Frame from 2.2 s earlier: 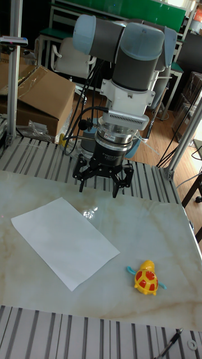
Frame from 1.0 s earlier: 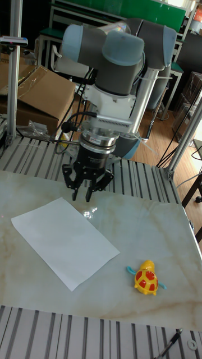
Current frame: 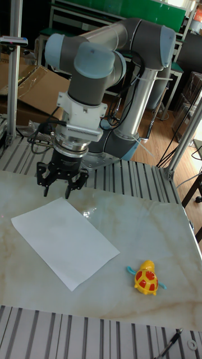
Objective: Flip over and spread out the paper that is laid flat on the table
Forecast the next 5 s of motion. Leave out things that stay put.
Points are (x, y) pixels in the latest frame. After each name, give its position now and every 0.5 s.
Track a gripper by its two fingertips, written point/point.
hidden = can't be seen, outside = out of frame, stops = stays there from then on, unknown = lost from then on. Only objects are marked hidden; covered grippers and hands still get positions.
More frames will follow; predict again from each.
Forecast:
black two-finger gripper: (45, 196)/(67, 198) (35, 199)/(56, 201) (30, 203)/(50, 205) (24, 208)/(44, 209) (19, 208)/(40, 210) (13, 209)/(35, 212) (8, 211)/(30, 212) (4, 211)/(26, 213) (4, 212)/(25, 214) (5, 214)/(25, 215) (5, 216)/(25, 216)

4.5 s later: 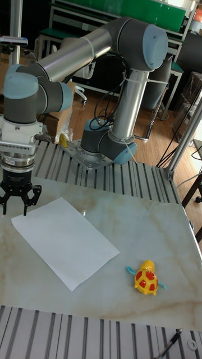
black two-finger gripper: (5, 214)/(25, 215) (5, 216)/(25, 216) (7, 217)/(26, 218) (8, 218)/(27, 219) (9, 219)/(28, 219) (9, 219)/(28, 219) (8, 219)/(27, 219) (8, 220)/(26, 220) (8, 221)/(26, 221) (11, 223)/(27, 223) (17, 223)/(22, 223)

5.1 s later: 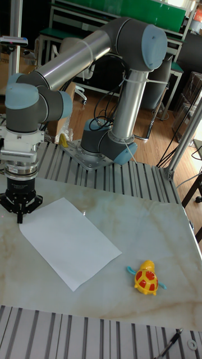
white paper sheet: (68, 242) (66, 241) (65, 238) (65, 235) (56, 226) (56, 219) (54, 208) (53, 203) (53, 198) (50, 191) (41, 175)
black two-finger gripper: (19, 223)/(21, 223) (19, 218)/(21, 218) (24, 206)/(26, 206) (30, 194)/(33, 194) (31, 174)/(33, 175) (36, 164)/(38, 165) (35, 150)/(38, 150) (36, 144)/(39, 144) (37, 138)/(39, 139) (36, 132)/(38, 133) (30, 126)/(32, 126)

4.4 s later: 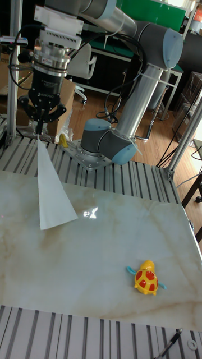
white paper sheet: (52, 194) (42, 178) (33, 162) (33, 156) (39, 158) (45, 160) (48, 168) (50, 178) (53, 183) (56, 189) (58, 194)
black two-finger gripper: (37, 134)/(40, 134) (31, 127)/(33, 127) (24, 120)/(27, 121) (26, 118)/(29, 118) (34, 118)/(36, 118) (41, 118)/(44, 119) (46, 120)/(49, 121) (51, 123)/(53, 123) (54, 128)/(57, 129) (57, 134)/(60, 134) (59, 138)/(62, 139)

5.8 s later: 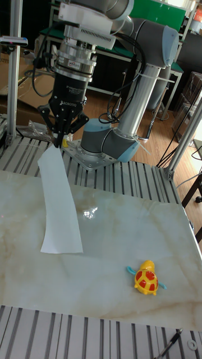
white paper sheet: (59, 203) (58, 205) (55, 200) (51, 193) (47, 189) (42, 184) (41, 183) (45, 186) (49, 194) (53, 202) (57, 207)
black two-finger gripper: (56, 147)/(59, 148) (54, 150)/(56, 151) (51, 145)/(54, 146) (49, 139)/(52, 140) (45, 135)/(48, 136) (41, 131)/(44, 132) (40, 130)/(43, 131) (43, 133)/(46, 134) (47, 141)/(50, 141) (51, 148)/(54, 148) (53, 151)/(60, 152)

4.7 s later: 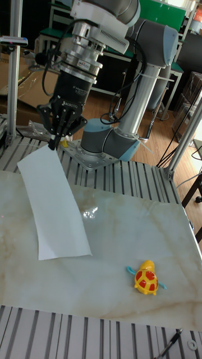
white paper sheet: (54, 204) (59, 208) (57, 213) (33, 227) (24, 233) stops
black two-finger gripper: (52, 149)/(55, 150) (54, 153)/(64, 154) (54, 154)/(70, 155) (51, 151)/(74, 152) (59, 150)/(74, 151) (68, 151)/(72, 151) (68, 151)/(70, 151) (72, 162)/(75, 162) (77, 172)/(80, 173) (77, 183)/(80, 184) (77, 194)/(79, 194)

